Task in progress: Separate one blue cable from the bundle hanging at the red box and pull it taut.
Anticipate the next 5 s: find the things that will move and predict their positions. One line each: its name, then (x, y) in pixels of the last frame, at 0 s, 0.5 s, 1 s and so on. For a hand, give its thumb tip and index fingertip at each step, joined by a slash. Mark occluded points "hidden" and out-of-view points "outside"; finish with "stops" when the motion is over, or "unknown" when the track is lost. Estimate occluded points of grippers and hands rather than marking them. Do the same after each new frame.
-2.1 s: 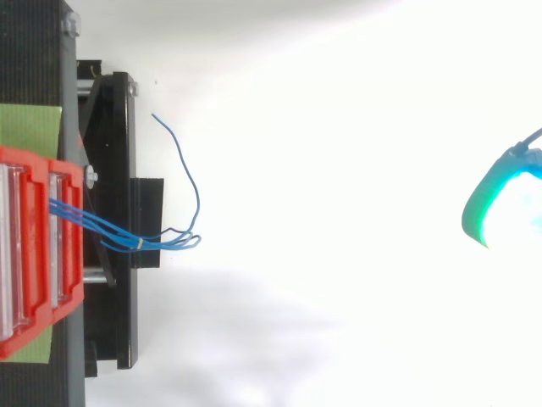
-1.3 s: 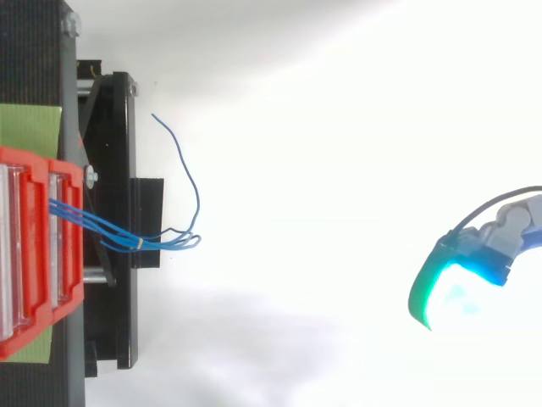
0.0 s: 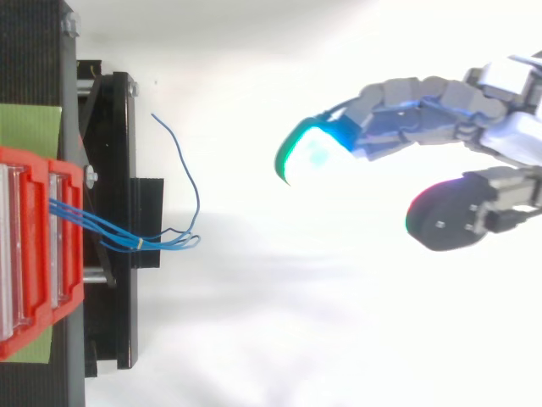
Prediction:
long blue cable: (171, 242) (171, 242) (171, 242) (171, 242) (171, 242) (170, 248) (171, 252) (176, 264) (185, 281) (189, 300) (198, 296)
blue cable: (152, 244) (152, 244) (152, 244) (152, 244) (152, 244) (152, 250) (155, 253) (160, 262) (165, 275) (176, 251) (185, 239)
blue cable with yellow tie: (140, 246) (140, 246) (140, 246) (140, 246) (140, 246) (139, 250) (143, 253) (149, 263) (153, 280) (158, 299) (160, 296)
five-fingered robot hand: (405, 225)/(294, 182) (331, 238)/(240, 201) (257, 251)/(186, 220) (204, 266)/(143, 234) (184, 284)/(119, 239) (178, 312)/(118, 264) (174, 311)/(132, 277) (170, 317)/(145, 295) (165, 329)/(153, 316) (173, 343)/(161, 335) (189, 340)/(175, 329)

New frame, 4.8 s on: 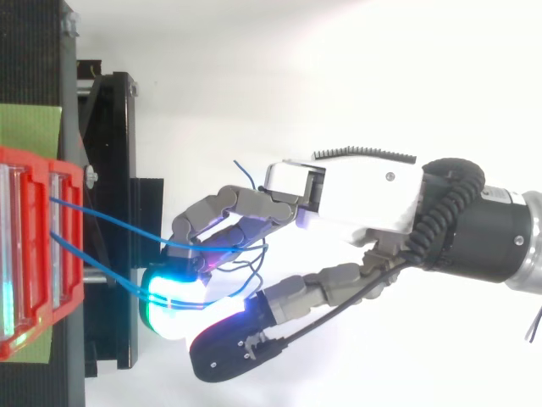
long blue cable: (198, 305) (198, 282) (190, 265) (191, 261) (187, 258) (189, 263) (187, 261) (188, 263) (190, 265) (193, 265) (195, 265)
blue cable: (185, 245) (185, 231) (182, 218) (179, 211) (179, 208) (177, 210) (177, 210) (179, 214) (179, 225) (182, 216) (183, 217)
blue cable with yellow tie: (160, 304) (161, 285) (159, 273) (158, 266) (156, 263) (156, 267) (156, 267) (154, 279) stops
five-fingered robot hand: (188, 354)/(172, 337) (190, 319)/(179, 317) (180, 298)/(175, 299) (191, 318)/(175, 297) (179, 290)/(172, 292) (192, 324)/(173, 294) (179, 299)/(171, 292) (189, 315)/(172, 292) (181, 302)/(176, 295) (190, 321)/(182, 292) (181, 291)/(180, 292)

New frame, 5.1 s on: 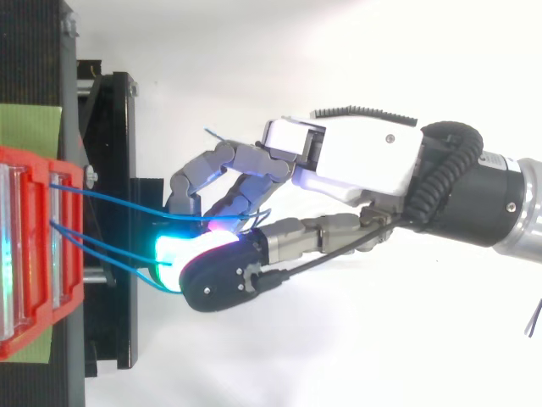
long blue cable: (195, 265) (200, 269) (197, 282) (194, 280) (192, 268) (192, 251) (193, 240) (196, 235) (204, 235) (214, 243) (225, 240)
blue cable: (184, 218) (189, 220) (185, 217) (184, 210) (183, 201) (180, 192) (179, 199) (181, 201) (180, 209) (179, 219) (170, 254)
blue cable with yellow tie: (152, 283) (152, 282) (152, 285) (147, 285) (137, 285) (134, 279) (134, 273) stops
five-fingered robot hand: (179, 282)/(179, 292) (173, 289)/(183, 293) (179, 288)/(184, 292) (186, 289)/(186, 283) (194, 293)/(189, 269) (200, 282)/(193, 252) (199, 263)/(194, 241) (201, 253)/(199, 236) (205, 256)/(205, 244) (216, 249)/(217, 248) (229, 237)/(228, 235)

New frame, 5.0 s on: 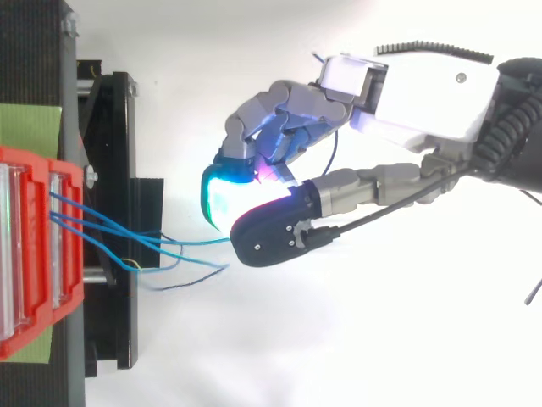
long blue cable: (225, 240) (207, 237) (201, 239) (208, 240) (220, 245) (228, 249) (235, 254) (243, 250) (232, 238) (229, 241) (233, 248)
blue cable: (170, 254) (169, 250) (166, 248) (165, 251) (164, 257) (163, 261) (163, 265) (164, 266) (165, 259) (164, 262) (163, 266)
five-fingered robot hand: (229, 237)/(228, 235) (213, 227)/(210, 224) (197, 231)/(194, 228) (196, 238)/(194, 235) (199, 250)/(199, 245) (207, 258)/(210, 254) (215, 265)/(220, 263) (230, 277)/(231, 263) (228, 273)/(229, 254) (223, 274)/(224, 257) (226, 288)/(229, 265)

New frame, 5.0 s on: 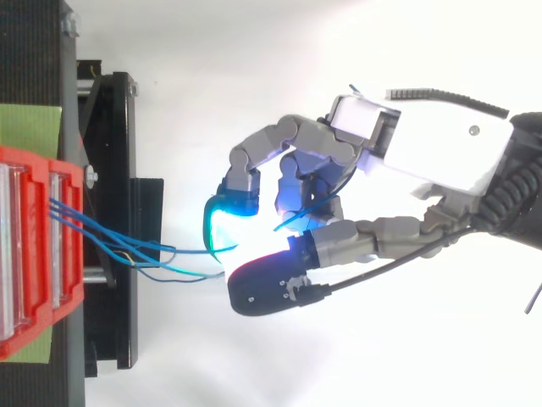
five-fingered robot hand: (226, 288)/(229, 265) (228, 290)/(229, 267) (229, 291)/(229, 267) (225, 283)/(229, 267) (222, 276)/(228, 267) (221, 274)/(228, 267) (222, 276)/(228, 267) (224, 281)/(228, 267) (226, 286)/(229, 267) stops

